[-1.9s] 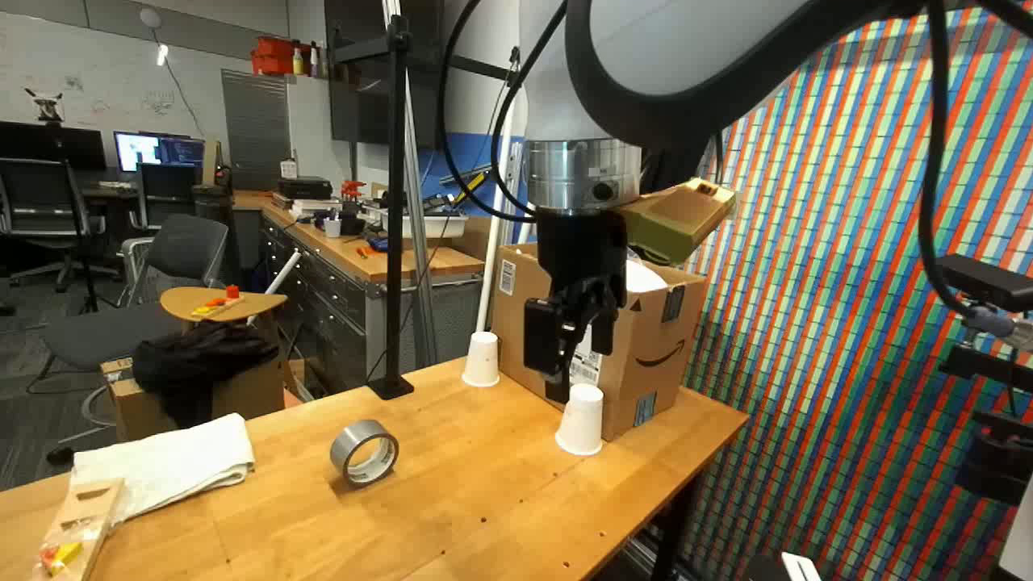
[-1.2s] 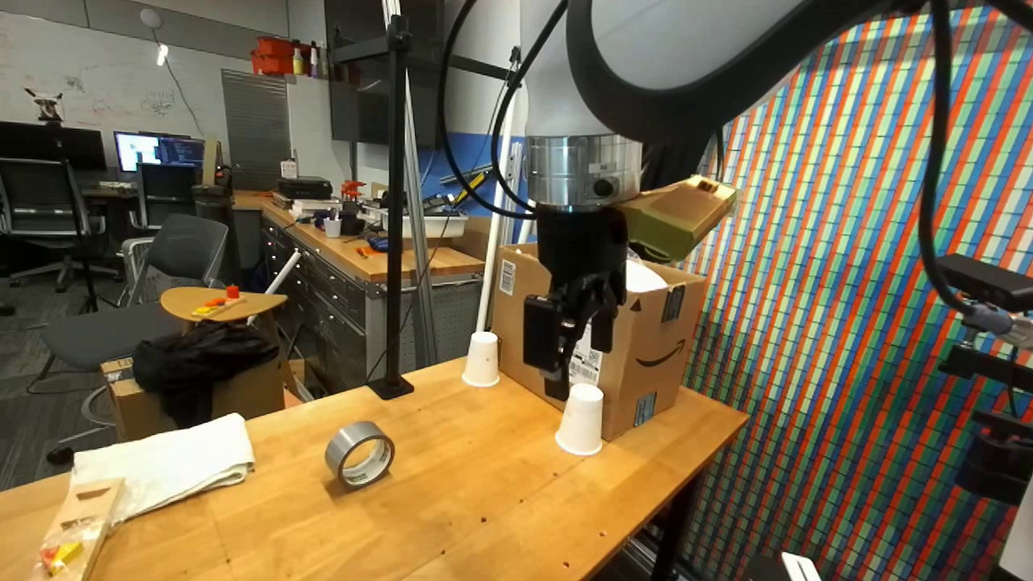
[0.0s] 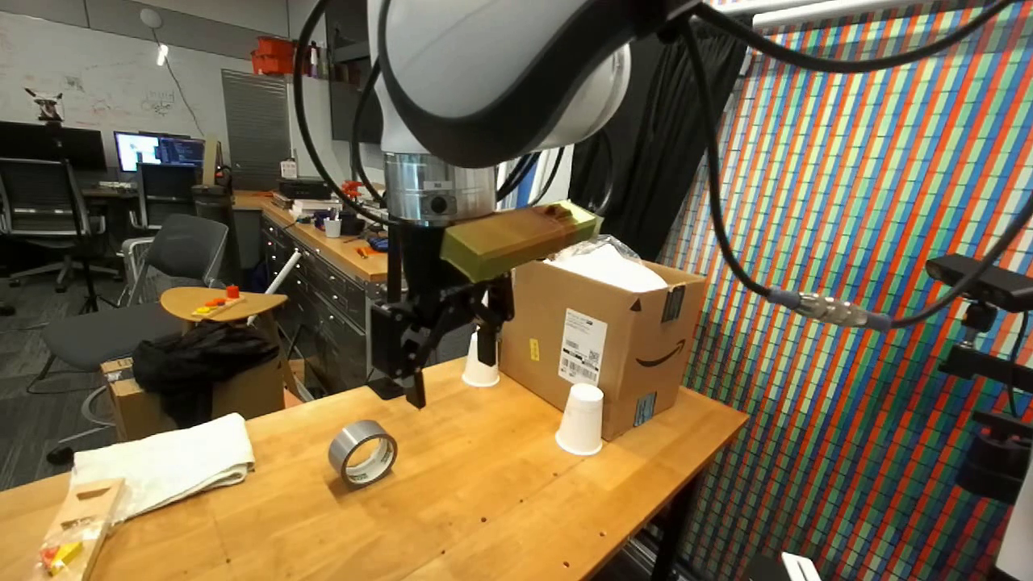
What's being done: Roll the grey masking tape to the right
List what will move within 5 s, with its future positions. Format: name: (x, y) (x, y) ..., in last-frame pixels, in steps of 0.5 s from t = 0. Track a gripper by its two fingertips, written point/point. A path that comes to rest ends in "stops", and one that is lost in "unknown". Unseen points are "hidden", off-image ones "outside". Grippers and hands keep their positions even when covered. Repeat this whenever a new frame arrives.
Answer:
grey tape roll: (363, 454) (363, 454) (363, 454) (363, 454) (363, 454) (363, 454) (363, 454) (372, 450) (382, 445) (381, 446) (391, 442)
gripper: (483, 361)/(419, 400) (392, 368)/(314, 400) (322, 371)/(243, 404) (285, 400)/(208, 436) (295, 434)/(227, 472) (319, 450)/(257, 487) (319, 465)/(259, 503) (330, 459)/(272, 495) (349, 448)/(295, 480) (341, 452)/(285, 486) (358, 446)/(305, 478)

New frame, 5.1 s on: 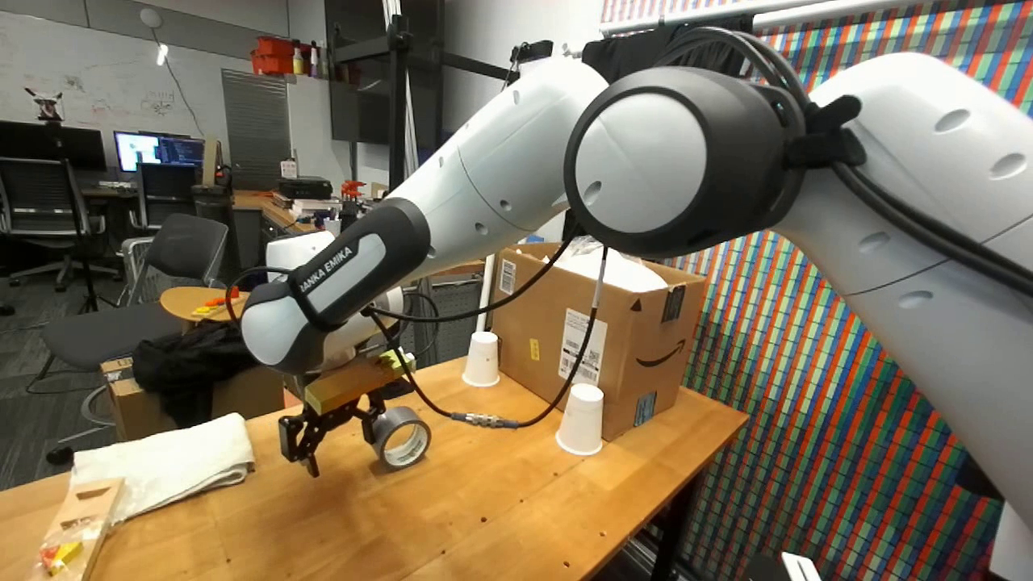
grey tape roll: (400, 439) (430, 428) (467, 415) (488, 408) (509, 400) (529, 394) (516, 398) (501, 403) (502, 403) (515, 399) (515, 399)
gripper: (368, 442)/(317, 473) (372, 441)/(322, 472) (375, 447)/(324, 479) (397, 447)/(349, 477) (419, 444)/(373, 473) (446, 436)/(405, 462) (474, 425)/(436, 449) (480, 427)/(444, 450) (459, 431)/(423, 457) (459, 424)/(424, 448) (474, 412)/(442, 435)

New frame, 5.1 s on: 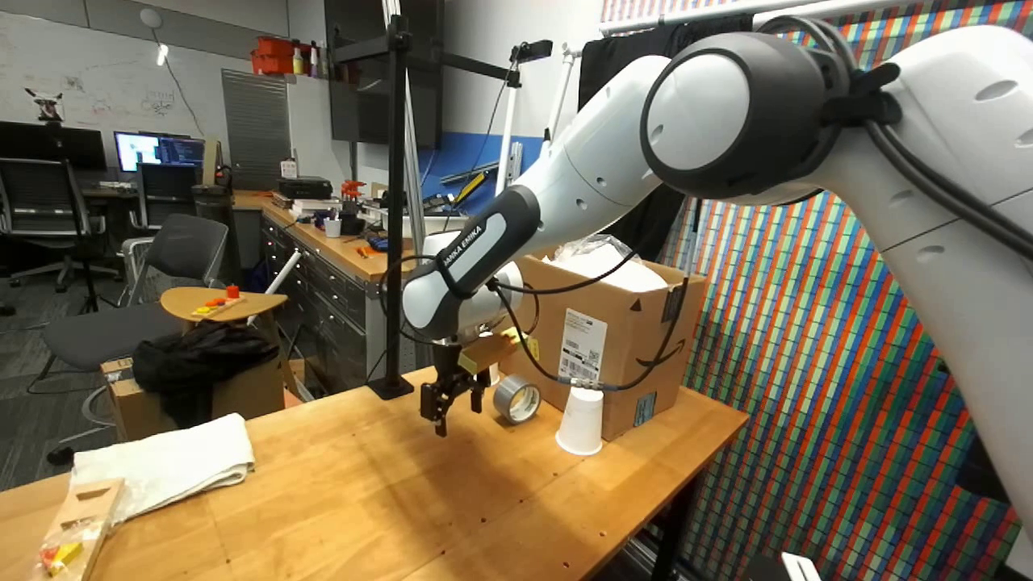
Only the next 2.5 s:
grey tape roll: (515, 399) (509, 401) (520, 397) (532, 394) stops
gripper: (476, 412)/(444, 435) (487, 417)/(456, 438) (499, 403)/(468, 424) (517, 394)/(487, 413) (516, 394)/(486, 413) (496, 392)/(465, 411)

